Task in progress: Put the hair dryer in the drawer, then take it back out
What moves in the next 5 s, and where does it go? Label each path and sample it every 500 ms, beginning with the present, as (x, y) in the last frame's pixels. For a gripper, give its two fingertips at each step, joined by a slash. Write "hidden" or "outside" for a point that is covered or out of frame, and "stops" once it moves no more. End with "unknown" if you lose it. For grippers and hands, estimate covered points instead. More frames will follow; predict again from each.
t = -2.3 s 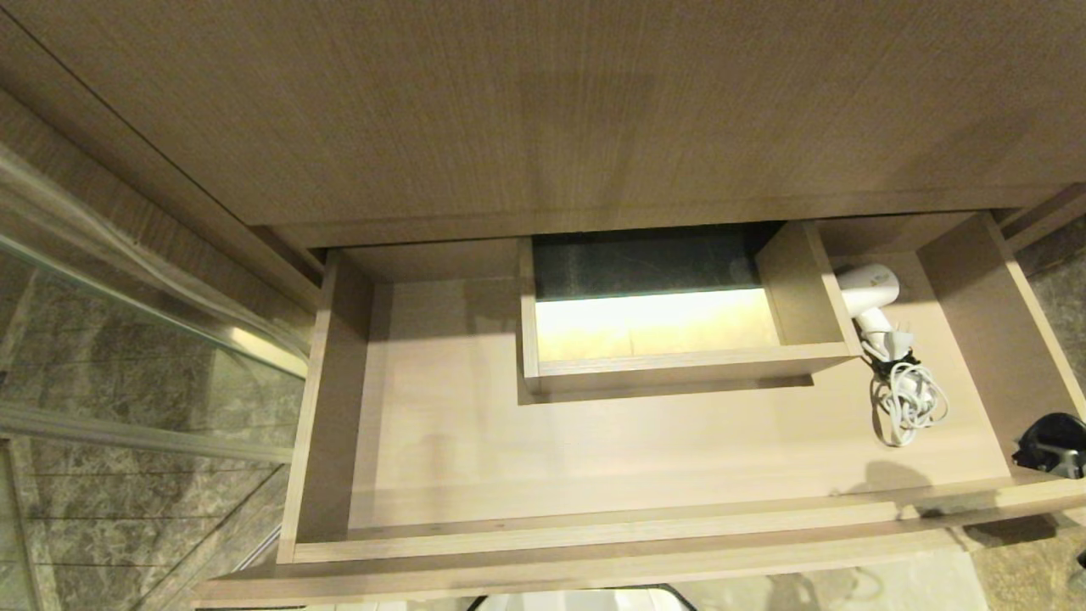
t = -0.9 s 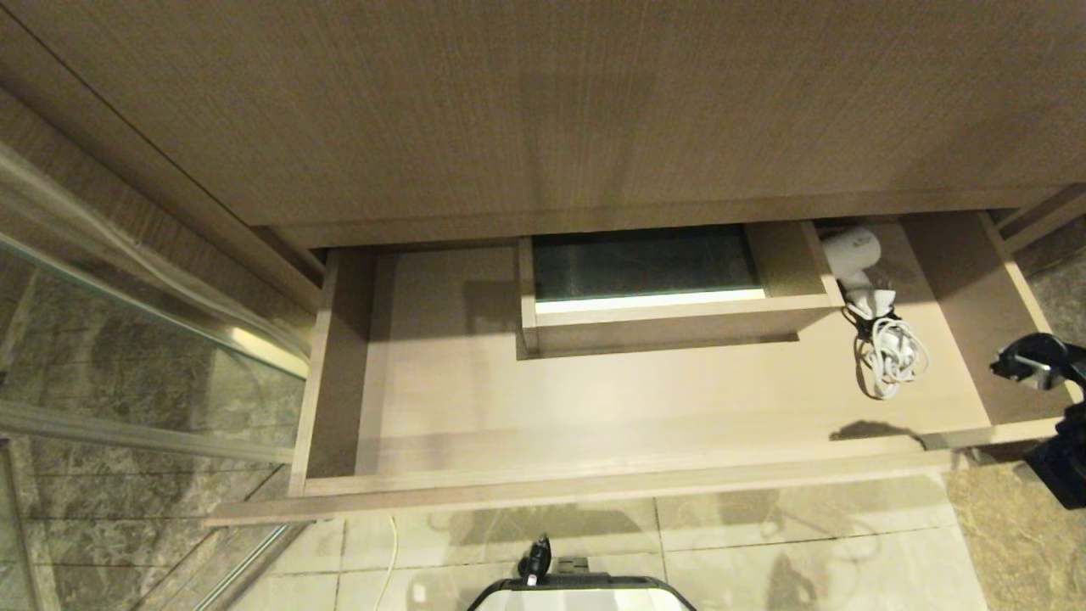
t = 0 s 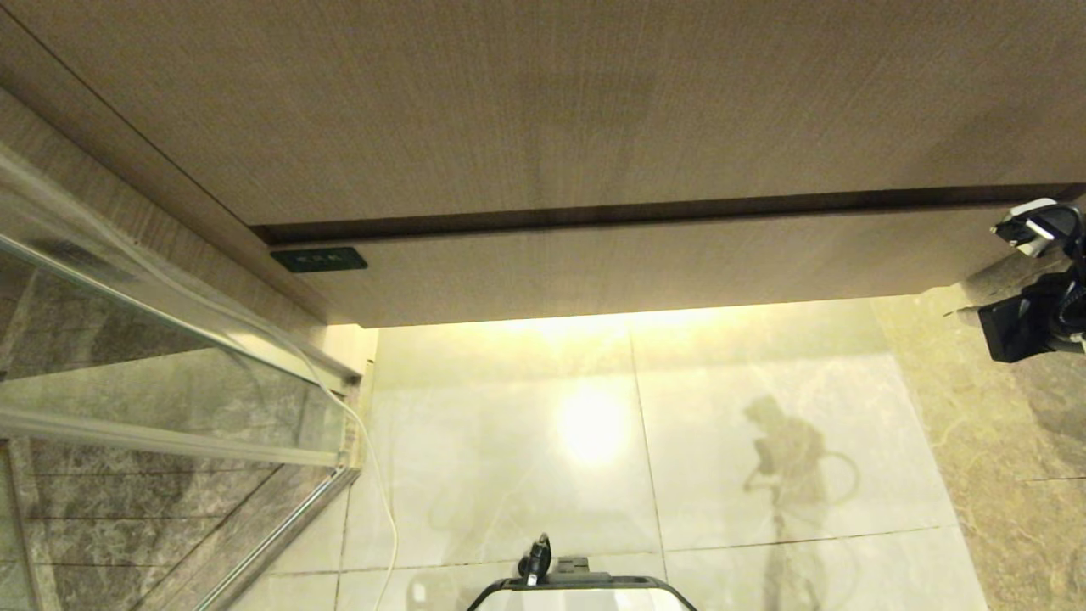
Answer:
robot's right gripper: (964, 320)/(967, 319) (986, 344)/(988, 343) (1031, 382)/(1034, 381) (1076, 412)/(1079, 411) (1074, 424)/(1077, 422) (1007, 387)/(1010, 384) (898, 324)/(899, 320) (835, 296)/(836, 293) (794, 314)/(797, 260) (761, 301)/(765, 223) (739, 293)/(746, 210)

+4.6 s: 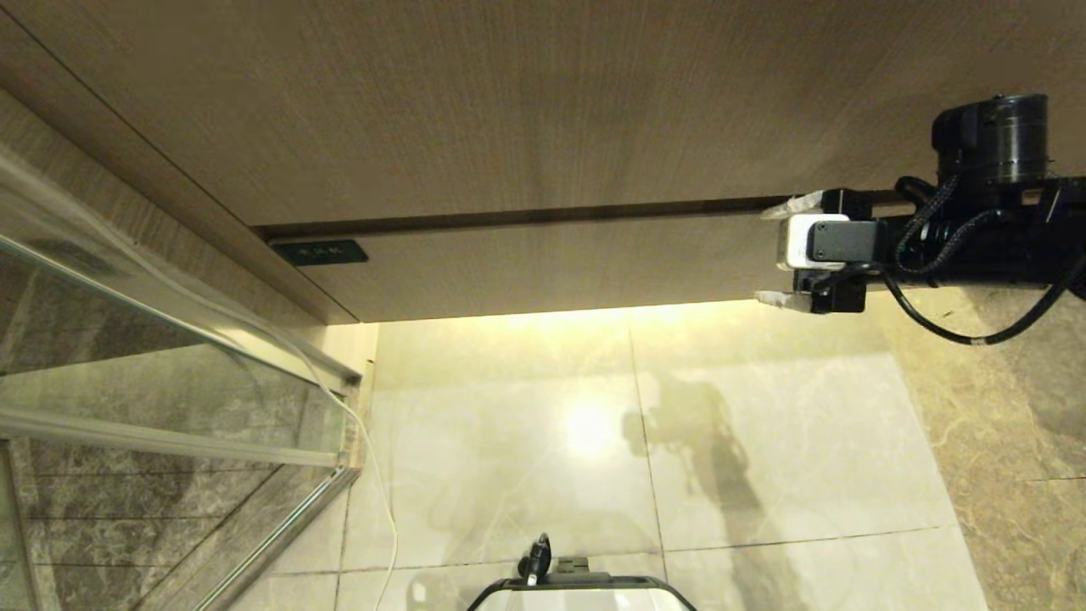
wooden drawer: (655, 248) (655, 248) (655, 248) (655, 248) (655, 249) (655, 253) (658, 262) (664, 291) (666, 304) (667, 313) (669, 339)
white hair dryer with cord: hidden hidden hidden hidden hidden hidden hidden (847, 244) (850, 254) (855, 266) (864, 287)
robot's right gripper: (755, 299)/(760, 220) (735, 291)/(743, 207) (725, 293)/(734, 210) (718, 292)/(729, 210) (727, 302)/(743, 224) (749, 327)/(764, 249) (765, 341)/(782, 262) (794, 372)/(812, 291) (888, 442)/(910, 348) (960, 460)/(1001, 392) (1047, 342)/(1049, 341)

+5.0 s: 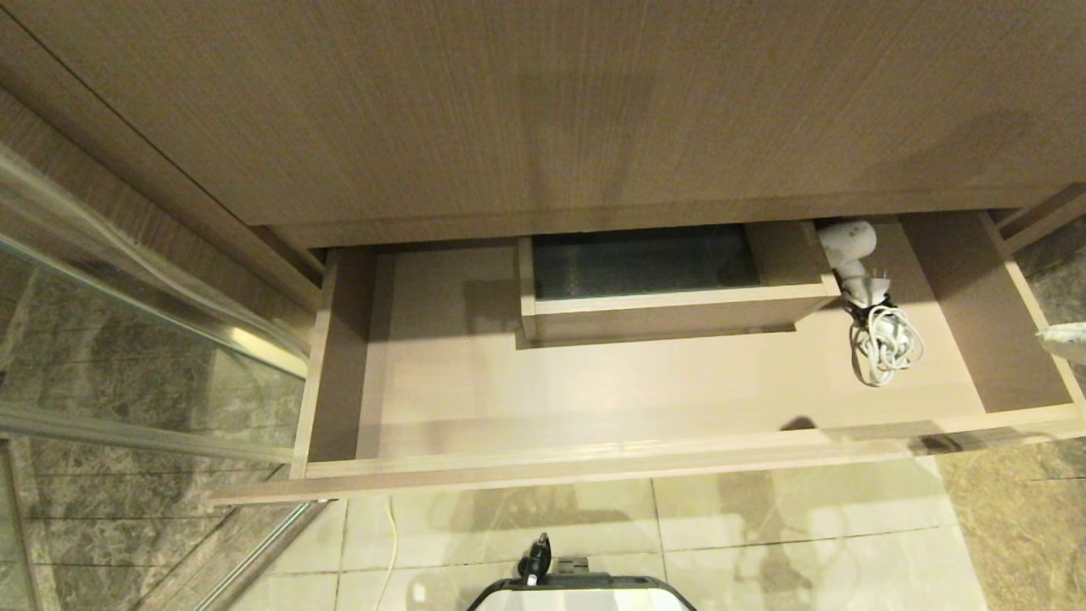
wooden drawer: (669, 339) (672, 387) (672, 395) stops
white hair dryer with cord: (864, 287) (878, 320) (881, 326) (884, 330) (884, 331) (884, 332) (885, 332) (909, 324) (960, 310) (1011, 295) (1065, 236)
robot's right gripper: (1047, 342)/(1049, 341) (1023, 286)/(1026, 285) (960, 318)/(1003, 301) (918, 357)/(978, 334) (875, 351)/(934, 330) (846, 352)/(900, 333) (851, 347)/(883, 335) (876, 327)/(898, 319) (926, 319)/(952, 310) (996, 323)/(1028, 310) outside

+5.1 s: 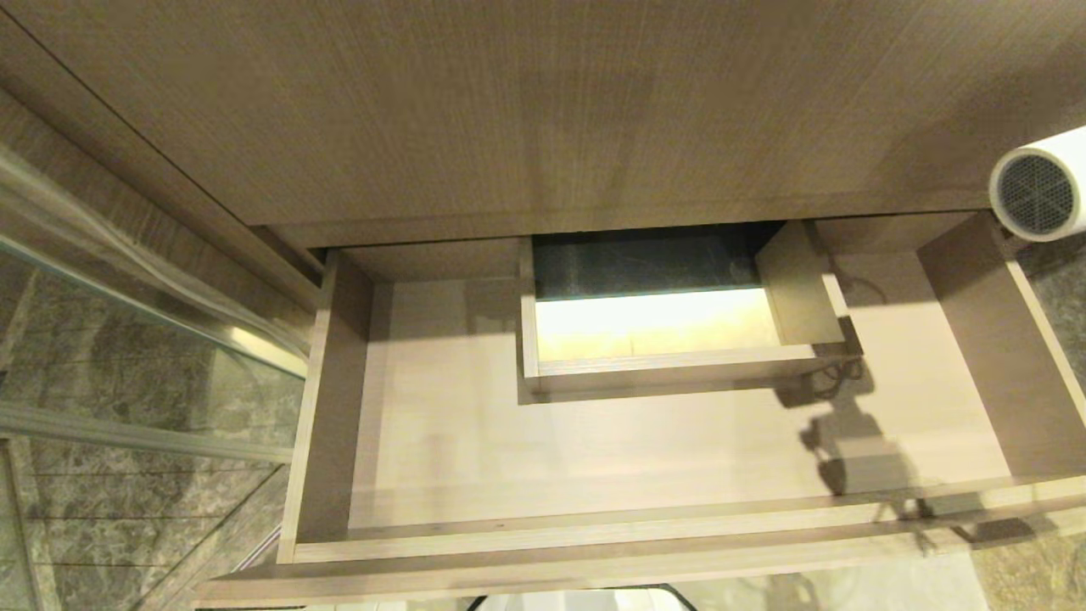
wooden drawer: (672, 401) (669, 405) (663, 411) (657, 418) (652, 426) (647, 435) (654, 462) (658, 506) (661, 521) stops
white hair dryer with cord: (1079, 217) (1084, 143) hidden hidden hidden hidden hidden hidden hidden hidden hidden
robot's right gripper: outside outside outside outside outside outside outside outside outside outside (1043, 197)/(1073, 181)

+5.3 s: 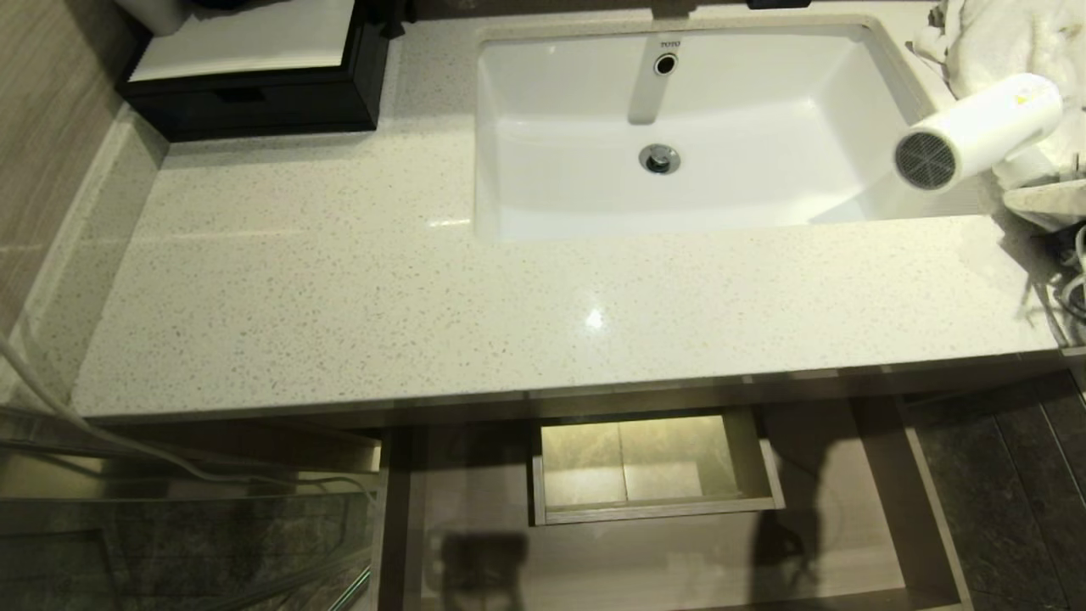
white hair dryer with cord: (1018, 170) (1000, 181) (982, 192) (966, 200) (961, 199) (916, 182) (831, 166) (762, 160) (745, 158) stops
robot's right gripper: (1008, 202)/(1034, 182) (1022, 205)/(1072, 159) outside outside outside outside outside outside outside outside outside

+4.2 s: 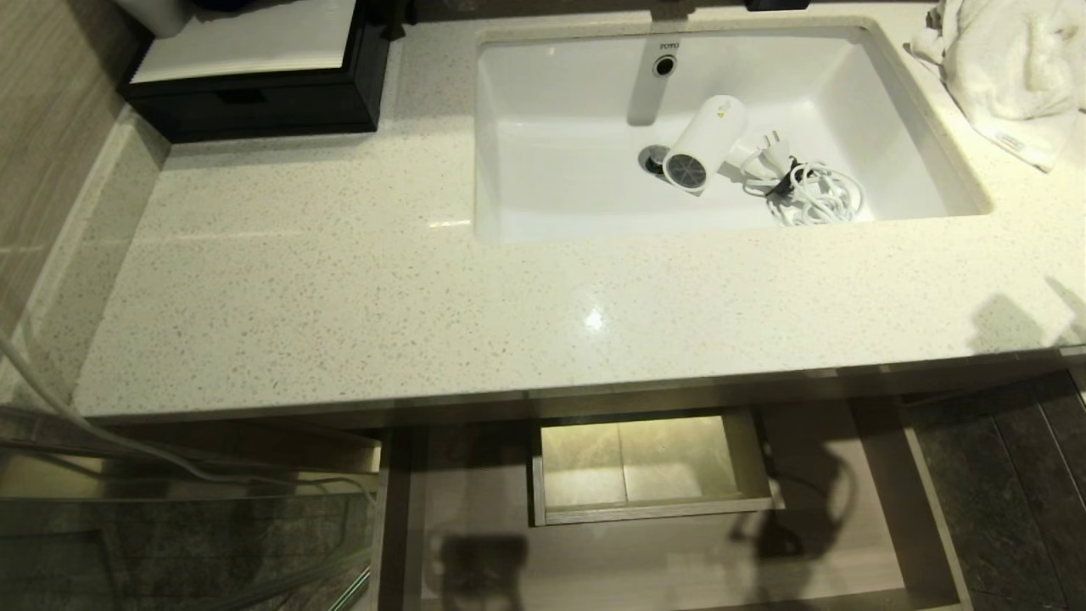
white hair dryer with cord: (745, 158) (745, 158) (745, 158) (745, 158) (745, 158) (744, 159) (737, 169) (729, 184) (728, 187) (728, 187) (730, 198)

